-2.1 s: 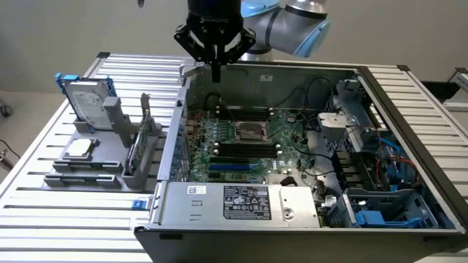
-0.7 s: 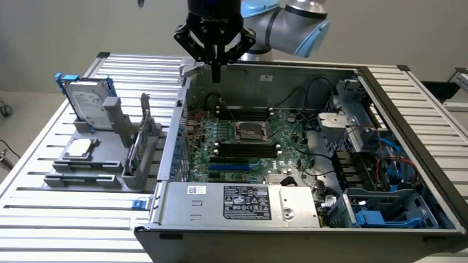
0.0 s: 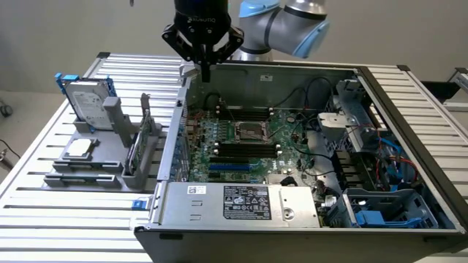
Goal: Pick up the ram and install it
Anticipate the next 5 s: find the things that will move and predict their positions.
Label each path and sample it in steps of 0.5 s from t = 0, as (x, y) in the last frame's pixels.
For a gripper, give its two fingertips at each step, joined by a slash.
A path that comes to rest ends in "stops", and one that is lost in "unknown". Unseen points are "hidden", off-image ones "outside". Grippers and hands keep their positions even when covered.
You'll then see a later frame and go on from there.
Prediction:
gripper: (209, 78)/(209, 78) (196, 78)/(196, 78) (184, 78)/(183, 78) (171, 78)/(171, 78) (158, 79)/(158, 79) (145, 80)/(145, 79) (132, 81)/(132, 81) (119, 82)/(119, 82) (106, 84)/(106, 84) (95, 85)/(94, 85) (88, 87)/(88, 87)

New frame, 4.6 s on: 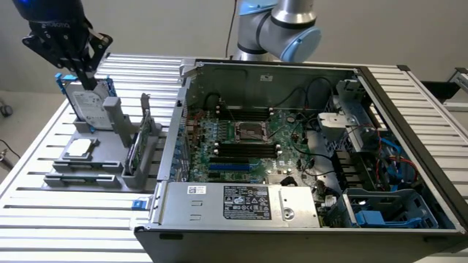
gripper: (93, 85)/(93, 85) (88, 88)/(87, 88) (84, 92)/(84, 92) (81, 96)/(81, 96) (77, 101)/(76, 101) (72, 106)/(71, 106) (66, 111)/(65, 111) (60, 116)/(60, 116) (57, 121)/(57, 121) (57, 125)/(57, 125) (57, 125)/(57, 125)

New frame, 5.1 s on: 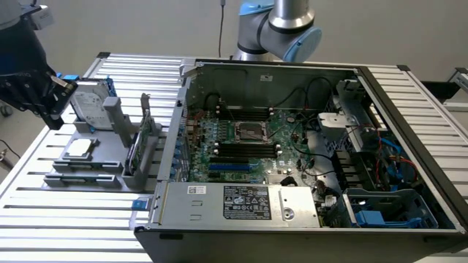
gripper: (57, 125)/(57, 125) (57, 125)/(57, 125) (56, 126)/(56, 126) (57, 127)/(57, 127) (58, 129)/(58, 129) (60, 131)/(59, 131) (61, 133)/(60, 133) (62, 135)/(62, 135) (64, 137)/(63, 137) (65, 139)/(65, 139) (66, 141)/(66, 141)

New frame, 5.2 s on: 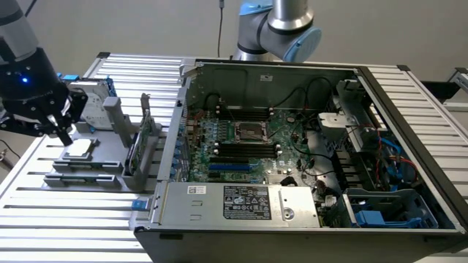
gripper: (67, 141)/(66, 142) (68, 143)/(67, 143) (69, 144)/(68, 145) (70, 146)/(69, 146) (71, 147)/(70, 147) (72, 148)/(71, 148) (73, 149)/(72, 149) (74, 151)/(73, 151) (71, 154)/(71, 154) (70, 156)/(70, 157) (71, 159)/(70, 159)

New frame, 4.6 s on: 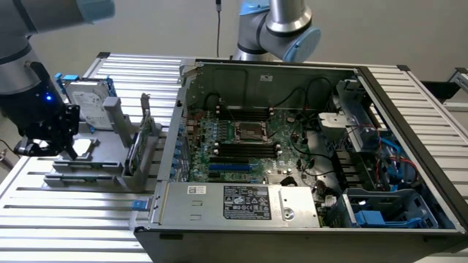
gripper: (70, 157)/(70, 157) (71, 159)/(71, 160) (72, 161)/(72, 161) (72, 162)/(72, 162) (70, 165)/(70, 165) (71, 164)/(68, 171) (74, 164)/(69, 175) (76, 166)/(70, 178) (77, 169)/(72, 180) (79, 171)/(74, 182) (80, 172)/(75, 183)

